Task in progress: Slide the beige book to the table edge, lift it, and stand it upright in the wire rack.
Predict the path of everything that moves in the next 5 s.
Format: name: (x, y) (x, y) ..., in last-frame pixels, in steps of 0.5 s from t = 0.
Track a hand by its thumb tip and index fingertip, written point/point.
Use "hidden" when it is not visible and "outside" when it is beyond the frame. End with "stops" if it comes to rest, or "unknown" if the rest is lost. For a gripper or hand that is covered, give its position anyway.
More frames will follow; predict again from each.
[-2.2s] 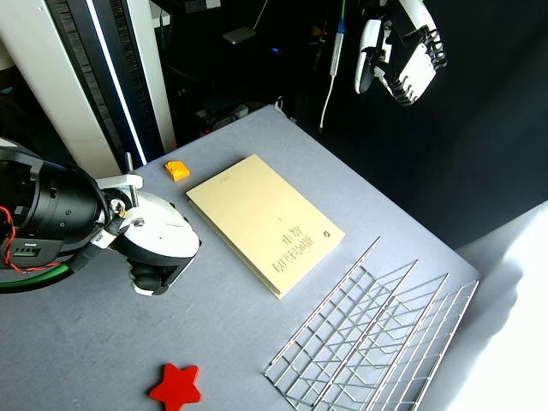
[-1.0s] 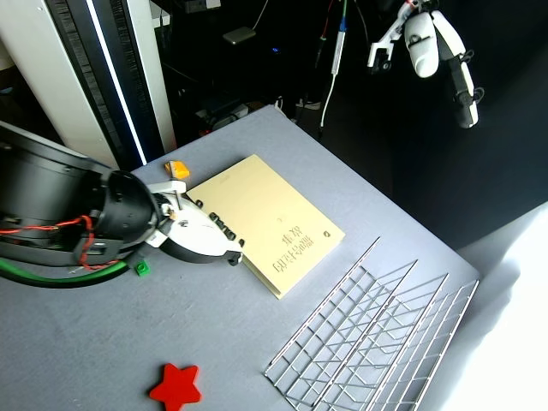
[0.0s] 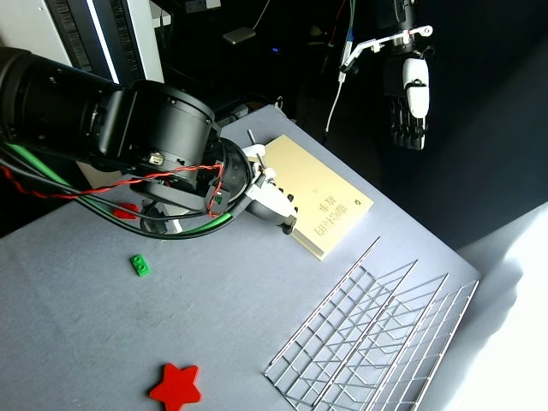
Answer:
beige book: (301, 193) (310, 184) (318, 176) (323, 170) (325, 168) (329, 166) stops
left robot hand: (244, 187)/(264, 184) (255, 175)/(272, 173) (265, 166)/(280, 163) (268, 158)/(284, 154) (268, 154)/(285, 151) (271, 152)/(287, 149) (270, 154)/(287, 152) (272, 156)/(290, 154) (276, 158)/(293, 155) stops
right robot hand: (420, 116)/(420, 149) (398, 132)/(410, 157) (385, 148)/(407, 171) (379, 154)/(406, 177) (379, 155)/(408, 179) (379, 158)/(408, 180) (376, 159)/(406, 182) (369, 163)/(397, 186) (360, 168)/(388, 190) (357, 172)/(383, 192) (356, 172)/(381, 192)

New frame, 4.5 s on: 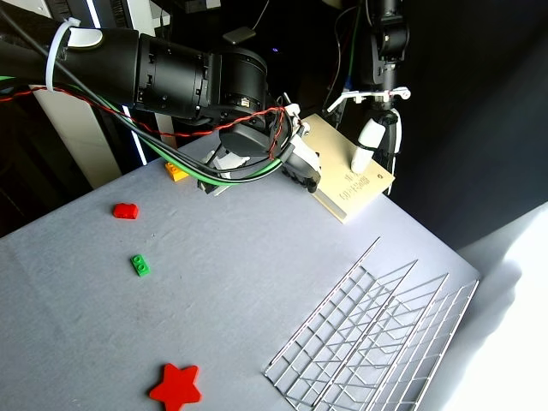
beige book: (330, 165) (330, 164) (331, 162) (331, 159) (338, 158) (355, 154) (377, 149) (422, 146) (466, 137) (480, 131) (475, 127)
left robot hand: (276, 158)/(293, 155) (277, 156)/(294, 154) (278, 155)/(296, 153) (274, 164)/(293, 164) (266, 175)/(286, 175) (250, 185)/(273, 187) (231, 195)/(258, 199) (204, 202)/(238, 215) (171, 212)/(222, 241) (154, 226)/(213, 272) (148, 237)/(205, 300)
right robot hand: (357, 172)/(383, 192) (356, 172)/(381, 192) (355, 171)/(379, 192) (355, 169)/(378, 184) (358, 166)/(381, 180) (374, 160)/(399, 173) (392, 152)/(422, 164) (432, 132)/(469, 144) (469, 117)/(510, 137) (481, 106)/(521, 136) (479, 97)/(516, 136)

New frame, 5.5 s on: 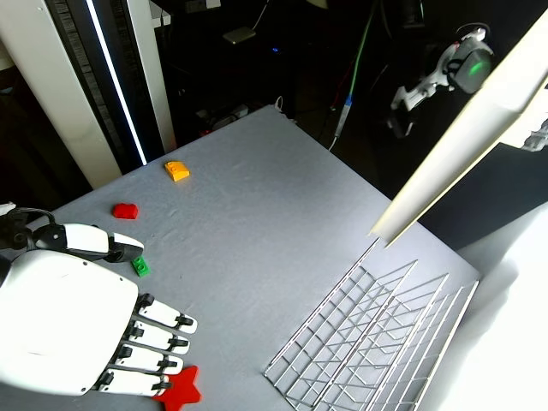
beige book: (471, 124) (460, 148) (458, 171) (448, 194) (438, 213) (433, 233) (428, 253) (420, 266) (410, 275) (399, 283) (394, 283)
right robot hand: (478, 87)/(510, 135) (462, 115)/(489, 162) (457, 139)/(491, 186) (443, 161)/(482, 212) (432, 177)/(473, 230) (427, 193)/(472, 246) (422, 210)/(473, 260) (415, 224)/(469, 269) (407, 235)/(462, 273) (399, 247)/(455, 277) (401, 240)/(460, 275)

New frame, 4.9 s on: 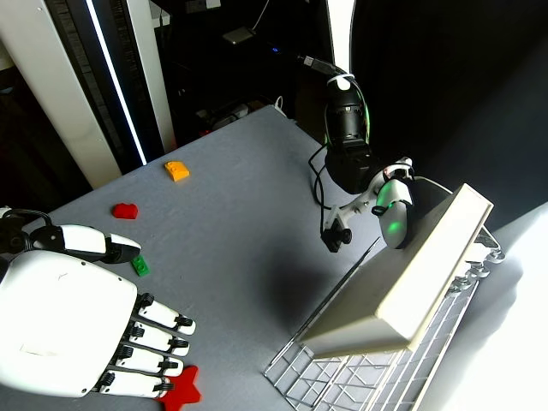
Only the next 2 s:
beige book: (395, 282) (390, 289) (378, 279) stops
right robot hand: (396, 247)/(448, 276) (421, 215)/(510, 274) (457, 163)/(545, 262) (478, 133)/(546, 220) (455, 125)/(529, 194)

